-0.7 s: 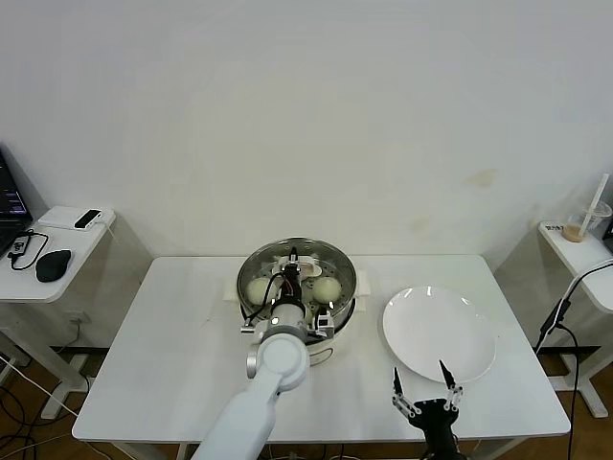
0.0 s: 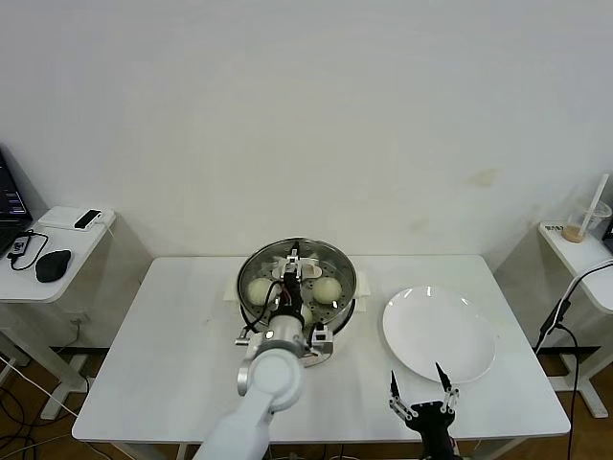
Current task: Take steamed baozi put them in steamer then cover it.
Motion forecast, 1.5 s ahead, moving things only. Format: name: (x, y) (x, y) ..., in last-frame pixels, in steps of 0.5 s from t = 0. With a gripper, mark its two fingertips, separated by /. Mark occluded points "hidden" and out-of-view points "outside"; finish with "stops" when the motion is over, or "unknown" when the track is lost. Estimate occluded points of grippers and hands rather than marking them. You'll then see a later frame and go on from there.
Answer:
robot's left gripper: (297, 244)/(300, 264) (281, 251)/(293, 280) (219, 286)/(261, 304) (159, 340)/(205, 342)
robot's right gripper: (440, 366)/(397, 372) (444, 370)/(402, 376) (455, 370)/(413, 377) (463, 370)/(421, 378)

